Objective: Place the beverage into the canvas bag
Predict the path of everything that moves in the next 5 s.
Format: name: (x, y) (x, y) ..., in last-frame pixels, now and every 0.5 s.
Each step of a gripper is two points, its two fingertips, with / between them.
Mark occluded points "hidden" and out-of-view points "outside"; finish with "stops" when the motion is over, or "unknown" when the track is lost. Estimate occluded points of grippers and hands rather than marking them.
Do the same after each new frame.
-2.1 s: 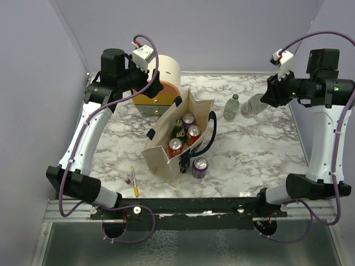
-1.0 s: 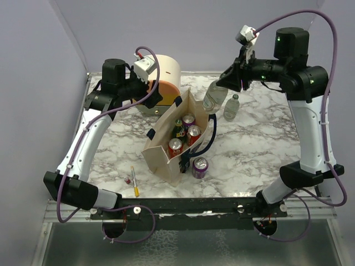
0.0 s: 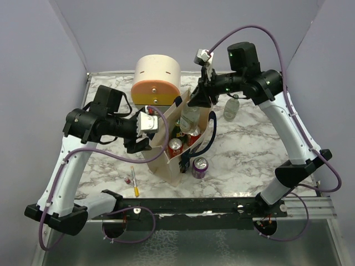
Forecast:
clear glass bottle: (190, 115) (189, 118) (189, 120) (188, 123) (189, 130) (195, 135) (196, 136) (195, 140) (194, 143) (194, 144) (192, 146)
robot's left gripper: (151, 131)/(152, 148) (157, 139)/(156, 154) (166, 150)/(165, 157) (167, 165)/(167, 167) (167, 172)/(166, 173) (168, 174)/(168, 175) (172, 176)/(171, 177) stops
robot's right gripper: (188, 103)/(190, 98) (186, 106)/(187, 101) (185, 105)/(187, 100) (184, 112)/(185, 107) (183, 121)/(184, 116) (189, 128)/(189, 123) (192, 130)/(192, 125) (189, 136)/(189, 131) (189, 141)/(189, 136) stops

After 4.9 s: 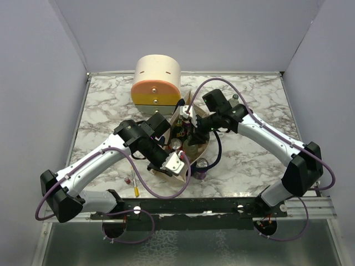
robot's right gripper: (188, 143)/(188, 138) (186, 144)/(186, 139) (188, 144)/(188, 139) (189, 142)/(189, 137) (189, 142)/(189, 136) (188, 143)/(188, 138) (189, 142)/(189, 136) (188, 142)/(188, 132) (183, 140)/(184, 127) (182, 137)/(182, 134) (181, 137)/(181, 133)

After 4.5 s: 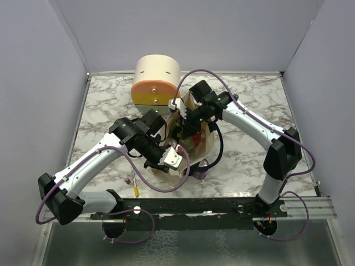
robot's left gripper: (169, 171)/(168, 172) (168, 171)/(168, 171) (168, 170)/(168, 171) (171, 168)/(170, 169) (184, 145)/(181, 161) (207, 149)/(207, 165) (208, 152)/(209, 167) (207, 160)/(207, 162) stops
robot's right gripper: (182, 137)/(182, 134) (181, 137)/(181, 133) (184, 142)/(184, 137) (188, 141)/(187, 137) (185, 139)/(185, 135) (186, 139)/(186, 135) (186, 139)/(186, 136) (186, 140)/(186, 136) (187, 142)/(187, 138) (190, 145)/(189, 141) (190, 145)/(190, 141)

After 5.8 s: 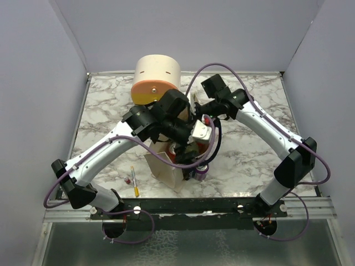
clear glass bottle: (191, 149) (191, 150) (191, 150) (191, 150) (191, 150) (190, 148) (188, 145) stops
beige canvas bag: (181, 142) (181, 142) (181, 142) (182, 141) (182, 140) (182, 139) (180, 137) stops
robot's left gripper: (206, 142)/(199, 164) (170, 103)/(177, 122) (169, 112)/(177, 121) (174, 113)/(174, 113) (167, 109)/(167, 109) (159, 106)/(159, 106) (154, 102)/(154, 102) (160, 97)/(164, 102) (156, 84)/(166, 98) stops
robot's right gripper: (187, 138)/(187, 123) (191, 113)/(196, 96) (199, 109)/(206, 95) (198, 105)/(198, 104) (194, 102)/(194, 101) (188, 97)/(188, 96) (185, 94)/(186, 93) (185, 95)/(190, 85) (221, 80)/(235, 67) (231, 94)/(245, 87) (231, 101)/(239, 97)

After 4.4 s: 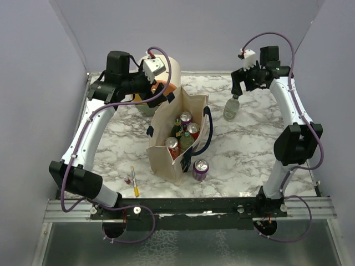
clear glass bottle: (231, 108) (231, 108) (231, 108) (234, 107) (231, 88) (210, 97) (186, 111) (181, 123) (176, 132) (172, 140) (169, 143)
robot's left gripper: (157, 83)/(166, 98) (157, 81)/(167, 96) (157, 81)/(167, 96) (160, 87)/(167, 104) (160, 119)/(161, 139) (160, 133)/(159, 151) (169, 149)/(167, 158) (166, 165)/(166, 166) (164, 169)/(164, 170) (164, 168)/(164, 169) (164, 166)/(163, 167)
robot's right gripper: (232, 92)/(247, 84) (231, 101)/(239, 96) (232, 101)/(237, 98) (234, 100)/(238, 98) (237, 74)/(241, 70) (210, 83)/(212, 79) (183, 96)/(184, 92) (177, 111)/(178, 107) (172, 126)/(172, 123) (167, 138)/(166, 133) (161, 146)/(159, 141)

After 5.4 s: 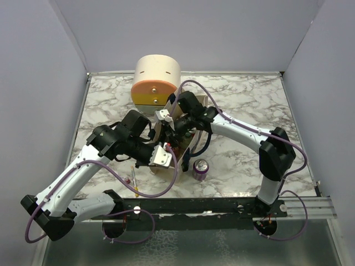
purple soda can: (201, 170) (201, 170) (201, 170) (201, 170) (201, 170) (201, 170) (201, 170) (200, 170) (199, 167) (195, 151) (191, 135)
robot's left gripper: (163, 166)/(162, 167) (162, 165)/(161, 166) (162, 165)/(161, 166) (161, 164)/(161, 165) (160, 163)/(160, 164) (160, 158)/(160, 158) stops
robot's right gripper: (159, 150)/(156, 145) (160, 155)/(157, 150) (160, 157)/(157, 152) (161, 157)/(154, 145) (163, 138)/(157, 122) (189, 129)/(187, 107) (210, 170)/(207, 150) (207, 174)/(204, 156) (201, 176)/(197, 158) (200, 174)/(197, 161) (201, 150)/(200, 132)

